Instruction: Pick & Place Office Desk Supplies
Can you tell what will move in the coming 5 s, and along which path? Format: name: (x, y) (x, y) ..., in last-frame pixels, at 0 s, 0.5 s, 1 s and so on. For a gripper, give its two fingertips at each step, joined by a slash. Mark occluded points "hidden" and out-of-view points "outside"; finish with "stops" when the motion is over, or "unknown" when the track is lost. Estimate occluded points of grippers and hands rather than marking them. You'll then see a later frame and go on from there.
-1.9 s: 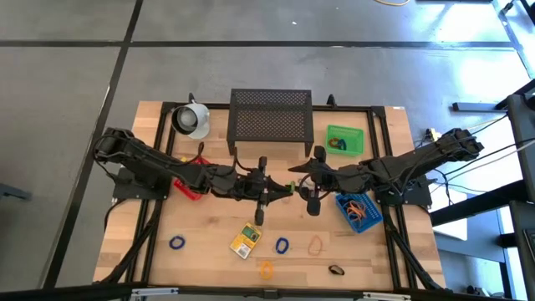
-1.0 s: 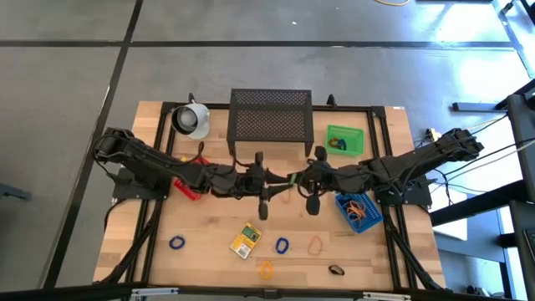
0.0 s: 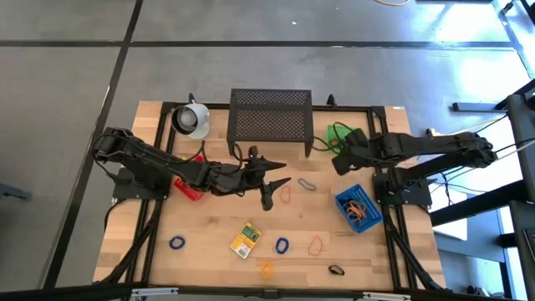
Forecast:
robot's left gripper: (286, 166)/(290, 178) (286, 165)/(291, 177) (286, 167)/(290, 179) (282, 158)/(288, 169) (283, 151)/(288, 162) (271, 158)/(277, 168) (217, 216)/(223, 224) (187, 237)/(194, 245) (180, 239)/(188, 245) (181, 241)/(186, 245) (184, 240)/(185, 240)
robot's right gripper: (348, 152)/(349, 151) (352, 137)/(353, 137) (347, 135)/(348, 135) (342, 137)/(343, 137) (339, 138)/(345, 138) (331, 132)/(341, 131) (332, 132)/(342, 129) (330, 137)/(339, 133) stops

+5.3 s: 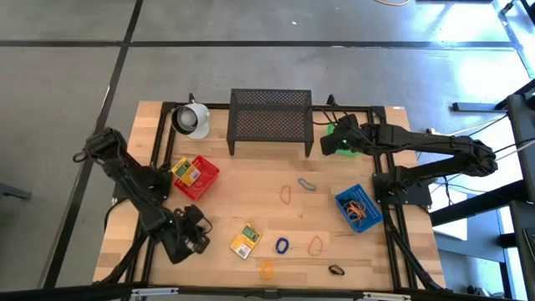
blue hair tie: hidden hidden (272, 163) (274, 159) (274, 165) (271, 168) (271, 168) (277, 163) (293, 149) hidden hidden
robot's left gripper: (203, 231)/(203, 231) (235, 208)/(235, 209) (266, 174)/(267, 174) (272, 158)/(272, 159) (272, 166)/(272, 167) (272, 168)/(272, 168) (272, 170)/(272, 171) (271, 168)/(272, 173) (269, 165)/(272, 175) (264, 153)/(270, 163) (264, 149)/(269, 158)
robot's right gripper: (329, 136)/(338, 134) (320, 135)/(329, 132) (302, 152)/(307, 145) (292, 166)/(294, 155) (277, 166)/(280, 156) (270, 169)/(273, 161) (270, 164)/(271, 163) (273, 165)/(273, 164) (304, 143)/(305, 142) (338, 128)/(339, 128) (344, 134)/(345, 134)

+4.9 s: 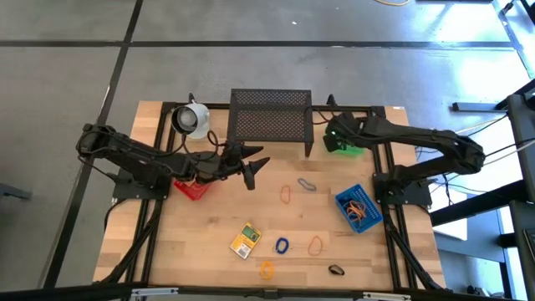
robot's left gripper: (264, 149)/(270, 158) (263, 151)/(269, 160) (263, 152)/(269, 161) (263, 152)/(269, 161) (261, 168)/(265, 178) (255, 179)/(259, 190) (254, 184)/(258, 194) (253, 188)/(257, 198) (253, 188)/(257, 198) stops
robot's right gripper: (344, 133)/(345, 132) (343, 139)/(344, 139) (340, 140)/(346, 138) (346, 142)/(357, 137) (334, 146)/(342, 143) (313, 175)/(318, 170) (303, 195)/(311, 186) (301, 190)/(310, 181) (303, 189)/(310, 183) (307, 186)/(307, 186) (301, 187)/(301, 187)

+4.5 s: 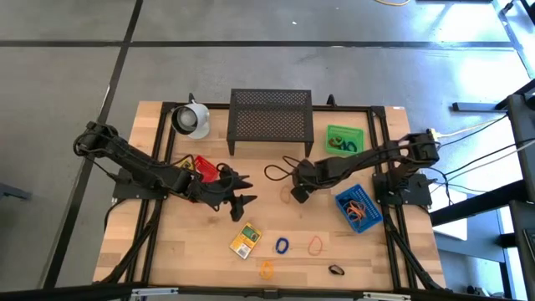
robot's left gripper: (253, 186)/(257, 197) (253, 184)/(257, 194) (250, 168)/(256, 178) (251, 165)/(257, 175) (251, 162)/(257, 171) (251, 162)/(257, 171) (253, 168)/(258, 177) (253, 192)/(255, 203) (251, 212)/(249, 224) (257, 222)/(255, 232) (254, 229)/(253, 231)
robot's right gripper: (307, 186)/(307, 186) (301, 187)/(301, 187) (293, 165)/(293, 165) (302, 188)/(302, 187) (344, 214)/(344, 214) (357, 202)/(357, 201) (354, 202)/(358, 199) (350, 203)/(361, 195) stops

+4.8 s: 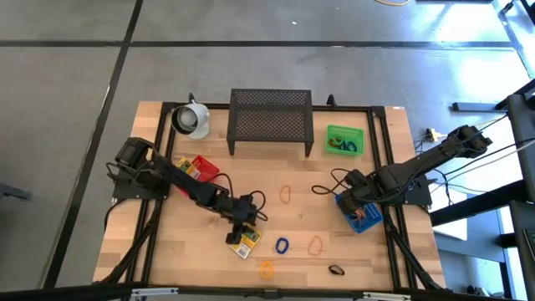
yellow stationery pack: (246, 241) (257, 229) (267, 216) (275, 198) (280, 175) (237, 176) (207, 178) (194, 173) (189, 171) (190, 172) (193, 173)
robot's left gripper: (254, 227)/(253, 233) (254, 230)/(254, 230) (261, 215)/(261, 215) (269, 193)/(269, 193) (267, 174)/(267, 174) (231, 162)/(231, 162) (200, 169)/(200, 169) (192, 165)/(192, 165) (187, 164)/(187, 164) (188, 163)/(189, 163) (189, 164)/(191, 165)
robot's right gripper: (347, 204)/(359, 197) (347, 204)/(359, 197) (337, 198)/(348, 190) (323, 176)/(334, 169) (321, 172)/(332, 165) (321, 173)/(332, 166) (319, 175)/(330, 168) (317, 179)/(328, 171) stops

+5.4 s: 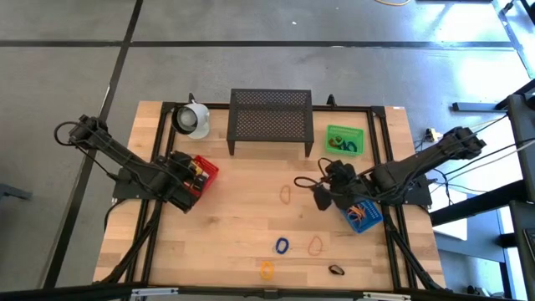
orange rubber band: (285, 195) (285, 195) (285, 195) hidden hidden hidden (285, 184) (286, 187) hidden hidden hidden
robot's left gripper: (189, 164)/(194, 166) (200, 171)/(205, 174) (216, 180)/(221, 184) (218, 180)/(223, 184) (218, 180)/(223, 184) (218, 180)/(223, 184) (218, 176)/(223, 179) (219, 172)/(223, 175) (219, 171)/(223, 175) (219, 168)/(224, 172) (219, 163)/(224, 167)
robot's right gripper: (311, 188)/(321, 180) (293, 197)/(304, 189) (286, 194)/(297, 186) (286, 194)/(293, 187) (288, 195)/(289, 194) (284, 195)/(284, 195) (279, 178)/(279, 178) (283, 180)/(283, 180) (305, 195)/(305, 195) (335, 196)/(335, 196) (359, 192)/(359, 192)

